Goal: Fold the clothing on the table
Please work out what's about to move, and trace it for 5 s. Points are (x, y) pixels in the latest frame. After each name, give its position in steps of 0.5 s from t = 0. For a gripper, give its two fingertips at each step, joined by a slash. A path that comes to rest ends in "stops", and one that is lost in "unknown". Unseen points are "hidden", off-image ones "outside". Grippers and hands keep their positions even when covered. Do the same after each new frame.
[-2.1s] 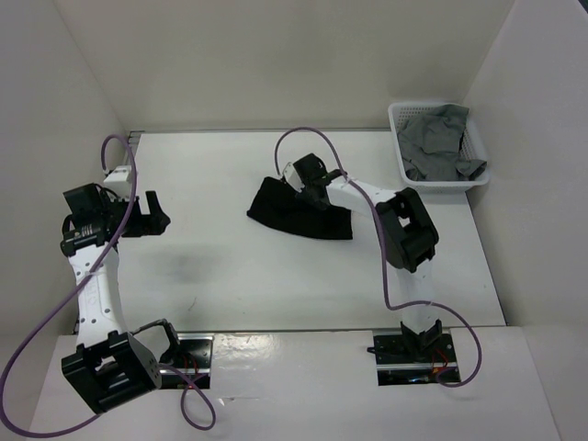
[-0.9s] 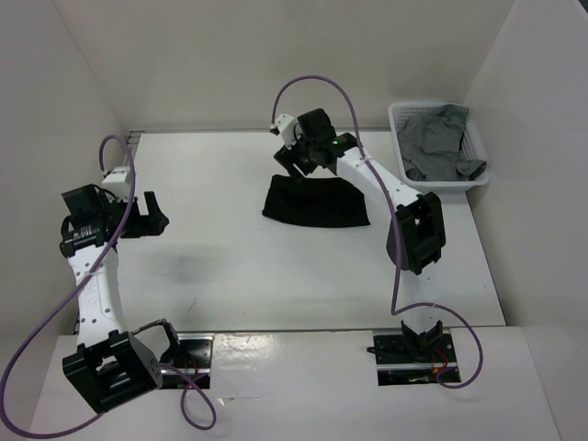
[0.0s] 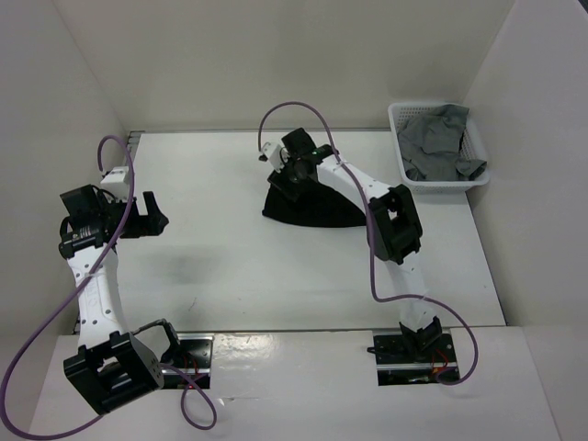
robot's left gripper: (136, 220)/(167, 219) (137, 220)/(167, 219) (137, 220)/(167, 219) (136, 220)/(166, 219) (177, 213)/(202, 222) (233, 218)/(247, 224) (256, 214)/(266, 217) (255, 205)/(267, 210) (254, 202)/(267, 208) (256, 204)/(266, 209) (261, 215)/(264, 217)
robot's right gripper: (287, 198)/(295, 185) (288, 195)/(289, 193) (280, 165)/(280, 164) (266, 175)/(277, 162) (303, 158)/(317, 149) (322, 205)/(339, 194) (337, 206)/(355, 196) (342, 201)/(361, 191) stops

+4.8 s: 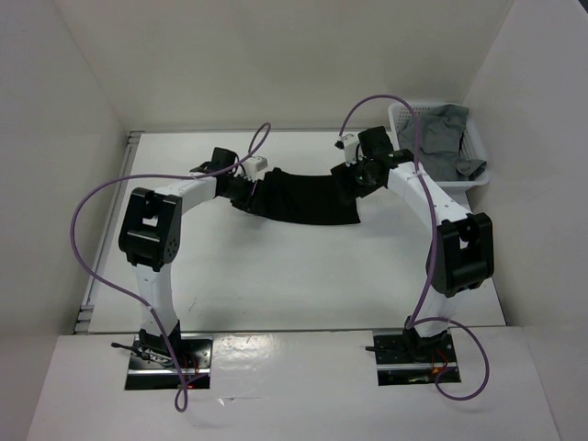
black garment: (305, 199) (306, 204) (298, 213) (298, 214) (297, 213) stops
robot's left gripper: (257, 209)/(266, 213) (262, 225)/(262, 225) (252, 236)/(252, 236) (251, 238)/(251, 238) (251, 239)/(251, 239) (252, 242)/(252, 242) (252, 243)/(252, 243) (246, 233)/(253, 238) (237, 216)/(247, 221) (243, 204)/(252, 207) (243, 201)/(253, 204)
robot's right gripper: (341, 201)/(359, 191) (340, 200)/(358, 191) (332, 198)/(347, 192) (327, 194)/(341, 189) (332, 190)/(332, 190) (335, 180)/(335, 180) (340, 178)/(342, 178) (344, 172)/(362, 166) (321, 218)/(336, 207) (325, 229)/(339, 218) (322, 223)/(336, 212)

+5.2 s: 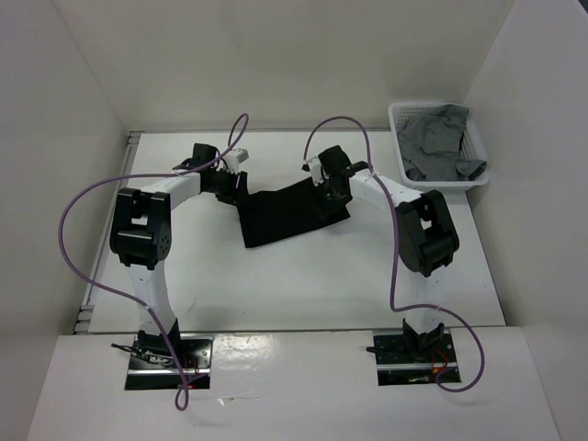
robot's left gripper: (243, 201)/(252, 204) (239, 201)/(252, 204) (242, 194)/(251, 197) (246, 199)/(247, 199) (237, 197)/(237, 197) (229, 203)/(229, 203) (216, 204)/(230, 207) (243, 195)/(257, 204) (251, 234)/(263, 243) (251, 240)/(263, 248) (261, 252)/(272, 262)
robot's right gripper: (318, 219)/(334, 208) (315, 219)/(331, 208) (315, 219)/(331, 208) (315, 219)/(331, 208) (315, 219)/(331, 208) (313, 220)/(330, 208) (314, 220)/(330, 209) (319, 219)/(336, 207) (341, 201)/(361, 192) stops

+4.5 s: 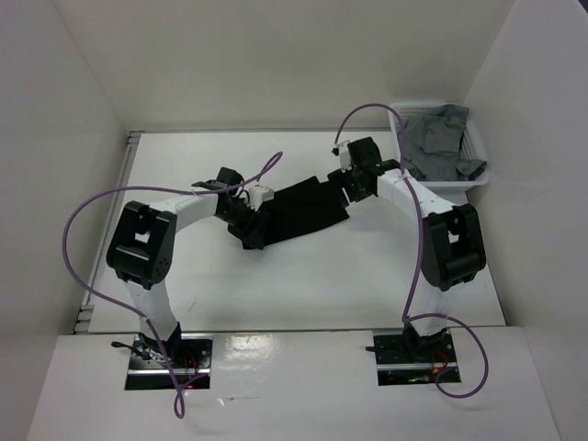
black garment: (291, 213) (292, 215) (292, 218) (292, 220) (292, 219) (295, 215) (298, 215) stops
robot's left gripper: (251, 240)/(263, 248) (261, 252)/(272, 262) (228, 217)/(247, 229) (233, 234)/(247, 233) (242, 230)/(252, 227) (245, 216)/(245, 216) (255, 218)/(256, 218) (256, 219)/(256, 219) stops
robot's right gripper: (341, 203)/(361, 193) (341, 204)/(360, 194) (345, 201)/(364, 193) (344, 204)/(364, 196) (344, 206)/(364, 198) (353, 208)/(372, 204) (343, 214)/(357, 212) (339, 215)/(348, 214) (342, 217)/(343, 217) (350, 214)/(350, 214) (343, 197)/(343, 197)

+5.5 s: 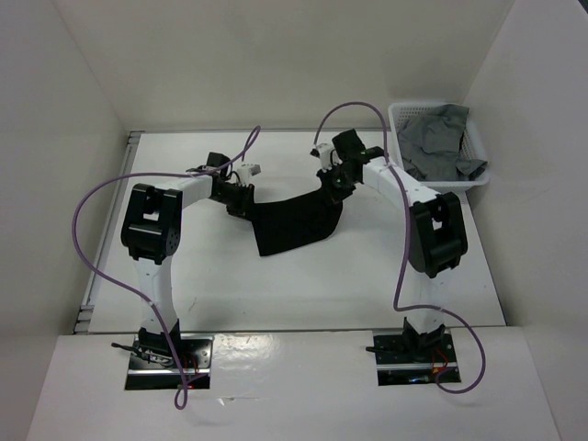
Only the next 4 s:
black garment: (295, 222) (284, 229) (283, 230) stops
robot's left gripper: (258, 222)/(259, 222) (259, 223)/(260, 223) (259, 224)/(260, 224) (260, 224)/(261, 224) (259, 225)/(264, 225) (211, 218)/(231, 220) (147, 206)/(179, 208) (118, 220)/(151, 216) (116, 219)/(149, 215)
robot's right gripper: (327, 205)/(327, 205) (281, 223)/(281, 223) (269, 241)/(269, 241) (263, 242)/(266, 237) (253, 249)/(261, 236) (305, 233)/(316, 215) (406, 209)/(438, 205) (436, 211)/(472, 217) (437, 212)/(473, 217)

